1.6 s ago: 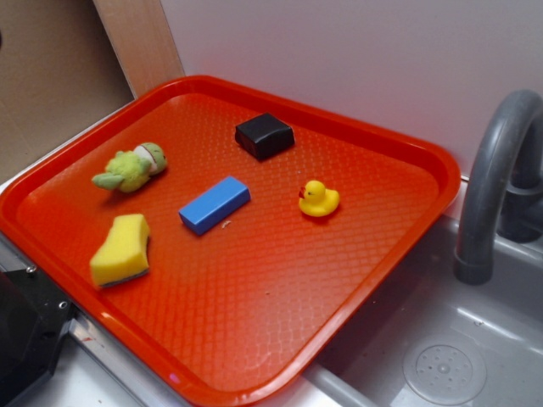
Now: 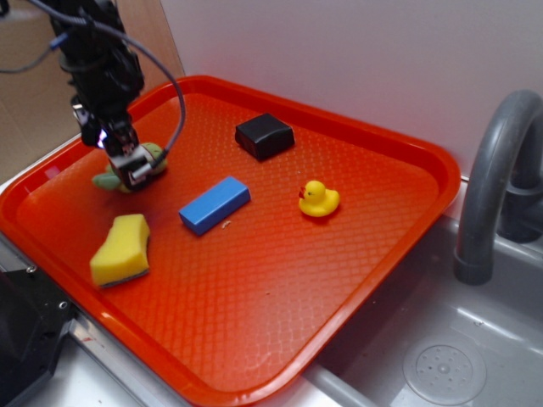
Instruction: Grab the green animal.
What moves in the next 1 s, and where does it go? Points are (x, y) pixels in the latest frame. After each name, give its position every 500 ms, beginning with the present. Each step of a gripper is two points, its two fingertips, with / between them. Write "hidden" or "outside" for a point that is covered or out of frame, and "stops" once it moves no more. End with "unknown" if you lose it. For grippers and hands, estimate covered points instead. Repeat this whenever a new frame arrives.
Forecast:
green plush animal: (132, 168) (148, 161) (130, 165)
black robot gripper: (139, 187)/(115, 158) (163, 192)/(138, 162) (146, 198)/(122, 167)

